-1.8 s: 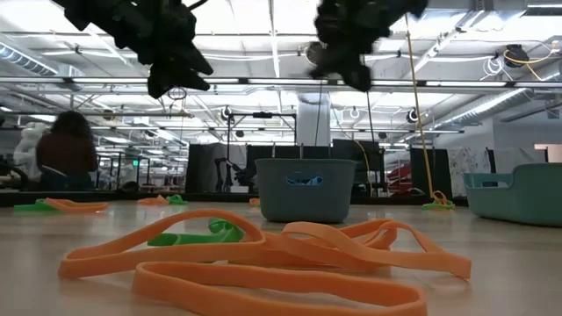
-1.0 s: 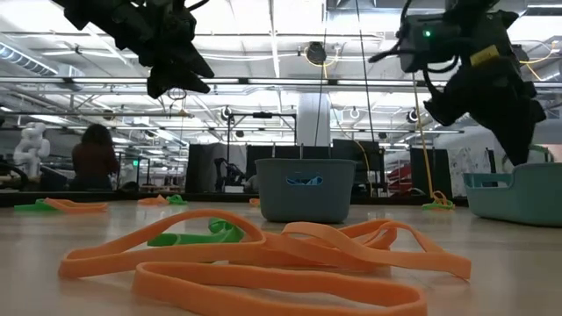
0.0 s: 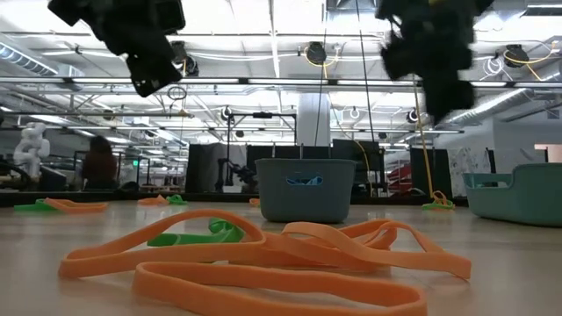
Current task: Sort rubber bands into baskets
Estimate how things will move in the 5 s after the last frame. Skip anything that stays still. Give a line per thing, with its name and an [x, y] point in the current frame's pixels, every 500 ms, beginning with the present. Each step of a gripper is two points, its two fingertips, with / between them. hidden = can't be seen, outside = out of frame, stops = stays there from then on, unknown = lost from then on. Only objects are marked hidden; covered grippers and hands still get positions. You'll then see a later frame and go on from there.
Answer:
green rubber band: hidden hidden hidden hidden hidden [24, 79] [161, 85] [208, 85] [210, 86] [214, 85] [217, 85]
robot's left gripper: [178, 80]/[171, 58] outside outside outside outside outside [178, 84]/[178, 84] [216, 76]/[216, 76] [212, 77]/[212, 77] [214, 74]/[214, 74] [216, 72]/[216, 71]
robot's right gripper: [428, 115]/[435, 129] [320, 50]/[319, 69] [312, 99]/[309, 111] [321, 108]/[316, 120] [301, 88]/[297, 101] [275, 50]/[273, 67] [237, 32]/[241, 54] [207, 59]/[215, 78] [208, 66]/[216, 84] [210, 64]/[217, 84] [215, 75]/[215, 76]

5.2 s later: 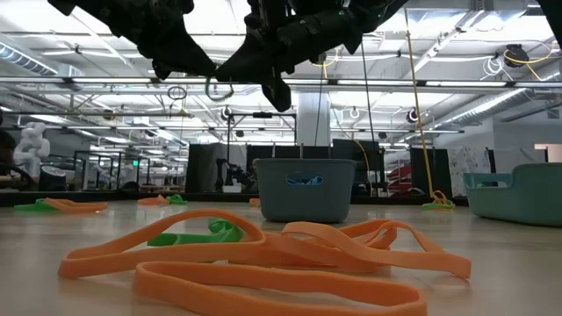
green rubber band: [219, 84] [358, 102] [483, 123] [536, 153] hidden hidden hidden hidden hidden hidden hidden
robot's left gripper: [215, 75]/[215, 70] [205, 100]/[207, 90] [215, 99]/[218, 88] [217, 97]/[220, 87] [217, 97]/[220, 85] [216, 94]/[219, 80] [199, 105]/[203, 89] [187, 116]/[193, 102] [188, 116]/[194, 103] [189, 116]/[194, 103] [200, 107]/[203, 94]
robot's right gripper: [216, 77]/[216, 77] [329, 103]/[329, 103] [492, 136]/[492, 136] [526, 157]/[528, 159] [509, 136]/[517, 145] [398, 105]/[406, 115] [300, 167]/[307, 172] [286, 198]/[292, 199] [292, 211]/[294, 210] [310, 162]/[310, 162] [406, 95]/[406, 95]

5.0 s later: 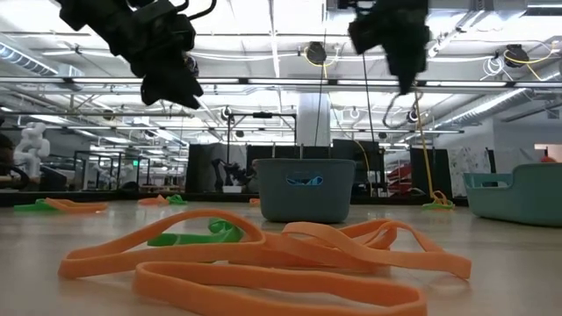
green rubber band: [401, 108] [497, 133] [550, 163] hidden hidden hidden hidden hidden hidden hidden hidden
robot's left gripper: [200, 107]/[203, 94] [202, 103]/[205, 91] [204, 102]/[207, 88] [204, 102]/[207, 88] [204, 102]/[207, 88] [201, 107]/[206, 94] [168, 164]/[179, 160] [95, 189]/[102, 191] [61, 197]/[65, 201] [68, 206]/[71, 210] [69, 207]/[72, 209]
robot's right gripper: [406, 95]/[406, 95] [509, 125]/[509, 125] [550, 164]/[550, 164] outside [479, 105]/[485, 115] outside/[350, 3] outside/[337, 3] [338, 14]/[339, 28] [334, 27]/[334, 40] [332, 31]/[334, 44] [332, 32]/[333, 45]

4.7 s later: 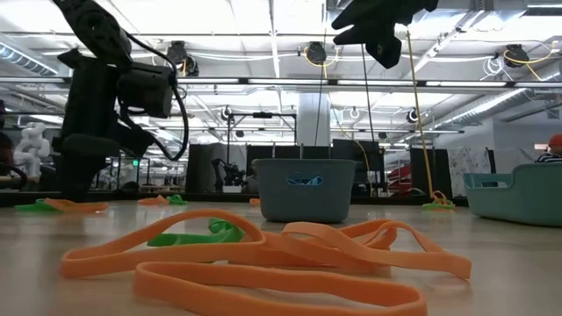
green rubber band: [46, 205] [45, 205] [54, 201] [54, 206] [54, 206] [54, 206] [56, 205] [68, 198] [111, 159] [180, 91] [220, 49]
robot's left gripper: [65, 208]/[68, 212] [70, 208]/[71, 208] [76, 195]/[76, 195] [86, 190]/[88, 190] [103, 190]/[104, 189] [83, 202]/[86, 202] [80, 211]/[82, 212] [95, 196]/[95, 196] [103, 164]/[103, 164] [214, 51]/[214, 51] [229, 23]/[229, 23]
robot's right gripper: [332, 31]/[334, 44] [331, 34]/[333, 46] [331, 32]/[332, 44] [326, 24]/[327, 37] [326, 24]/[327, 37] [326, 24]/[327, 37] [326, 25]/[327, 37] [326, 24]/[327, 37] [324, 21]/[326, 34] [263, 26]/[265, 38] [216, 33]/[226, 49]

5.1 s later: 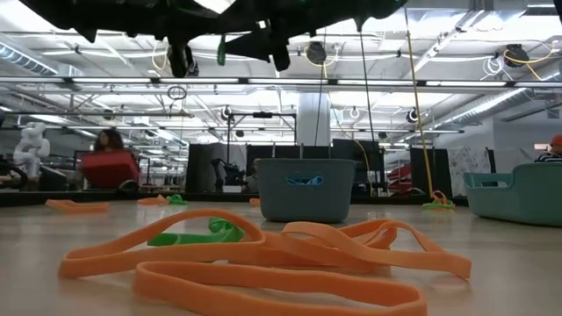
green rubber band: [222, 47] [223, 54] [251, 65] [415, 101] [504, 147] hidden hidden hidden hidden hidden hidden
robot's left gripper: [229, 22]/[229, 21] [228, 33]/[228, 31] [222, 63]/[222, 43] [196, 114]/[199, 97] [197, 115]/[201, 100] [197, 116]/[201, 101] [196, 117]/[201, 100] [195, 134]/[204, 118] [178, 160]/[191, 156] [173, 187]/[186, 187] [178, 204]/[190, 204]
robot's right gripper: [209, 33]/[221, 50] [217, 47]/[220, 52] [244, 63]/[244, 63] [418, 95]/[418, 95] [523, 165]/[523, 165] [546, 186]/[543, 186] [490, 128]/[486, 134] [375, 99]/[380, 107] [352, 94]/[357, 102] [349, 88]/[355, 97] [349, 88]/[355, 97]

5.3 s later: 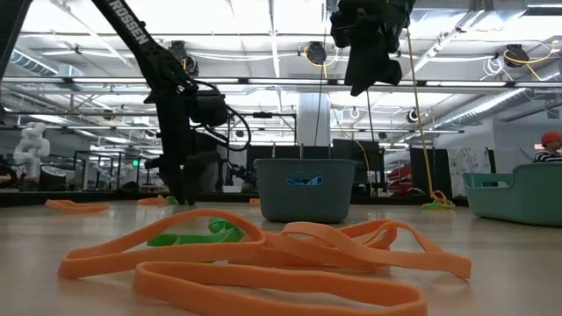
green rubber band: [178, 201] [188, 196] [200, 159] [215, 77] [223, 31] [214, 26] [215, 27] [226, 31] [298, 54] [462, 87] [474, 106]
robot's left gripper: [184, 203]/[192, 204] [190, 202]/[191, 203] [214, 132]/[214, 132] [223, 25]/[223, 25] [223, 7]/[223, 7] outside [224, 7]/[224, 7] [225, 10]/outside [210, 47]/[206, 26] [208, 85]/[208, 71] [209, 86]/[208, 72]
robot's right gripper: [348, 87]/[354, 96] [341, 81]/[347, 91] [309, 51]/[313, 64] [245, 17]/[247, 25] [230, 7]/[229, 15] [220, 27]/[220, 33] [213, 8]/[214, 16] [215, 16]/[215, 16] [282, 54]/[282, 54] [462, 87]/[462, 87] [498, 127]/[498, 127]

